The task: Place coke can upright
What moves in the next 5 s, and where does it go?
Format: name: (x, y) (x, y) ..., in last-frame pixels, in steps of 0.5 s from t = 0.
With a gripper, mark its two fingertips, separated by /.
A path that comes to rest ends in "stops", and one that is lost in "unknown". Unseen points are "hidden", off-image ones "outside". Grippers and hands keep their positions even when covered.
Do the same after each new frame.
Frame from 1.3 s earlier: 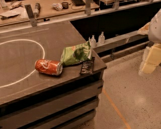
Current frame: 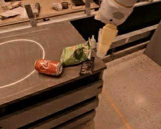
red coke can: (49, 67) (49, 67) (49, 67) (49, 67) (49, 67) (49, 67) (49, 67) (49, 69) (50, 68) (53, 55) (53, 41)
robot gripper: (100, 56)/(96, 19) (69, 55)/(69, 22) (58, 54)/(61, 23) (48, 63)/(52, 33) (37, 71)/(44, 43) (32, 77)/(42, 50) (33, 80)/(44, 58) (36, 77)/(42, 64) (38, 75)/(42, 65) (42, 61)/(46, 52) (43, 47)/(46, 38)

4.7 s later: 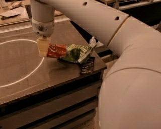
red coke can: (54, 50) (52, 38) (53, 33) (56, 32) (59, 35) (60, 34) (58, 28) (59, 25) (61, 24) (64, 26) (67, 28)
robot gripper: (44, 56)/(47, 47) (42, 43)/(45, 34) (42, 36)/(45, 28) (45, 34)/(48, 26) (49, 35)/(51, 26) (51, 34)/(53, 24) (49, 27)/(52, 18) (52, 23)/(56, 14) (55, 21)/(59, 13) (59, 22)/(63, 16) (62, 24)/(67, 18)

